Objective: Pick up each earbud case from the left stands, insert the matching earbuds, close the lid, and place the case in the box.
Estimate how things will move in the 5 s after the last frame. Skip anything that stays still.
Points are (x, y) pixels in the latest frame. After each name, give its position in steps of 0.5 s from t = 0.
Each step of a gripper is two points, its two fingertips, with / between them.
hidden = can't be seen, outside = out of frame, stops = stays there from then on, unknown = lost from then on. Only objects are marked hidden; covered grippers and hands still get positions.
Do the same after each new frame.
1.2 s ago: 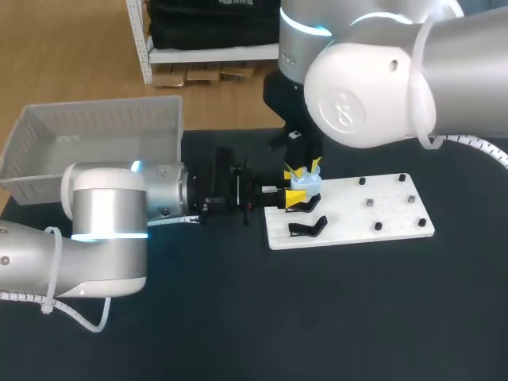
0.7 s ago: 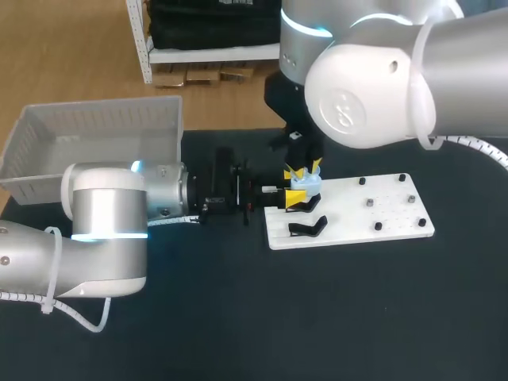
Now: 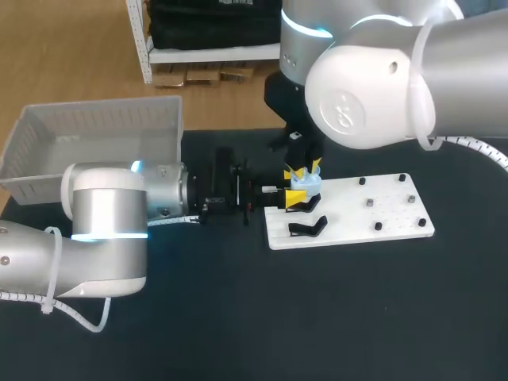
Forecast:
light blue earbud case: (306, 183) (306, 183) (306, 183) (306, 183) (306, 183) (306, 183) (306, 182) (306, 181) (306, 181) (306, 181) (286, 176)
robot's right gripper: (301, 176)/(308, 172) (299, 175)/(306, 171) (298, 177)/(306, 173) (298, 176)/(306, 172) (300, 175)/(307, 172) (300, 178)/(307, 174) (299, 179)/(307, 175) (291, 170)/(317, 161) (309, 156)/(356, 158) (309, 164)/(356, 164) (309, 171)/(356, 170)

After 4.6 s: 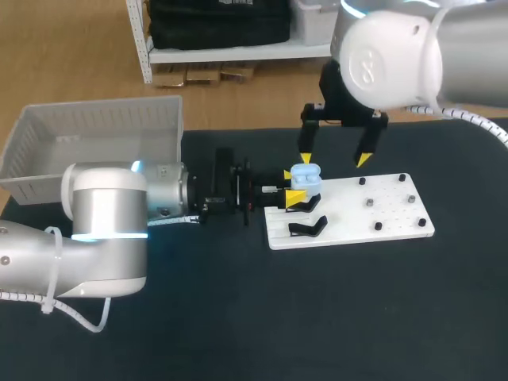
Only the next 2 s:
light blue earbud case: (306, 181) (281, 175) (257, 169) (233, 164) (126, 128)
robot's left gripper: (304, 183)/(305, 192) (304, 183)/(305, 192) (298, 184)/(299, 194) (232, 163)/(234, 172) (124, 130)/(130, 135)
robot's right gripper: (310, 166)/(356, 165) (309, 170)/(356, 170) (329, 134)/(377, 144) (344, 136)/(391, 147) (344, 136)/(391, 147)

